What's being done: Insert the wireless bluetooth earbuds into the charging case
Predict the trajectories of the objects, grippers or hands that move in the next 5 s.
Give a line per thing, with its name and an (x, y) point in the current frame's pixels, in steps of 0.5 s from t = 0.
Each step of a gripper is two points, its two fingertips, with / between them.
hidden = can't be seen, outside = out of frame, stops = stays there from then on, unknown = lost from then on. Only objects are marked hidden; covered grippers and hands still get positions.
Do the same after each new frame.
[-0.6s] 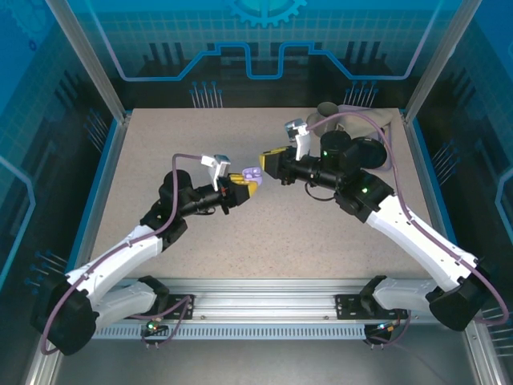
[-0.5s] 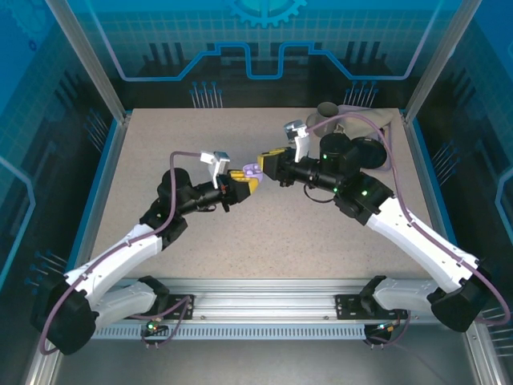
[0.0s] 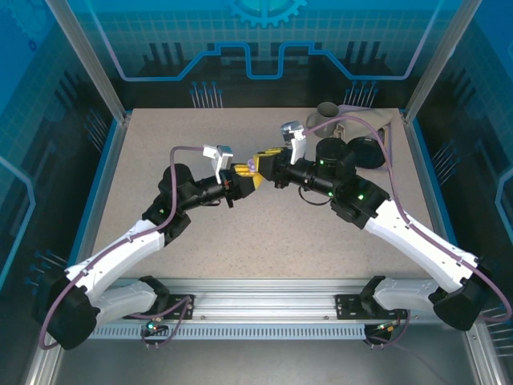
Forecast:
purple charging case: (254, 166) (254, 165) (255, 165) (255, 164) (255, 164) (256, 166) (259, 170) (264, 175) (269, 179) (273, 182) (275, 184)
purple earbud: hidden hidden hidden (256, 158) (256, 158) (258, 160) (263, 165) (269, 171) (274, 175) (278, 179) hidden
robot's left gripper: (259, 171)/(262, 175) (259, 170)/(262, 174) (259, 169)/(261, 172) (259, 169)/(261, 172) (259, 168)/(261, 171) (259, 169)/(261, 172) (261, 175)/(262, 179) (265, 179)/(266, 183) (271, 186)/(271, 191) (274, 188)/(275, 192) (276, 189)/(276, 193)
robot's right gripper: (256, 158)/(259, 156) (258, 157)/(262, 155) (259, 158)/(263, 156) (258, 158)/(263, 156) (257, 160)/(264, 156) (256, 162)/(266, 156) (269, 161)/(285, 152) (288, 159)/(303, 154) (282, 167)/(293, 162) (278, 170)/(288, 164) (279, 168)/(289, 161)

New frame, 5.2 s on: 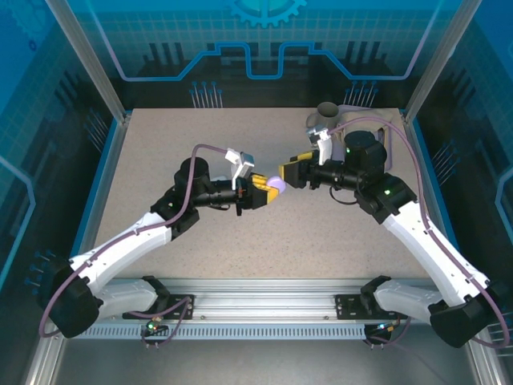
purple charging case: (276, 185) (272, 172) (260, 189) hidden (256, 205) stops
robot's left gripper: (276, 187)/(277, 191) (270, 176)/(273, 177) (261, 193)/(265, 193) (260, 205)/(264, 204) (258, 208)/(262, 207) (252, 211)/(262, 208) (238, 205)/(257, 201) (204, 184)/(226, 182) (171, 185)/(196, 184) stops
robot's right gripper: (281, 168)/(292, 161) (301, 167)/(317, 164) (305, 170)/(321, 167) (305, 170)/(322, 168) (306, 170)/(322, 168) (306, 170)/(323, 168) (312, 172)/(330, 170) (335, 179)/(354, 178) (340, 182)/(360, 181) (335, 178)/(356, 176) (334, 182)/(355, 179)

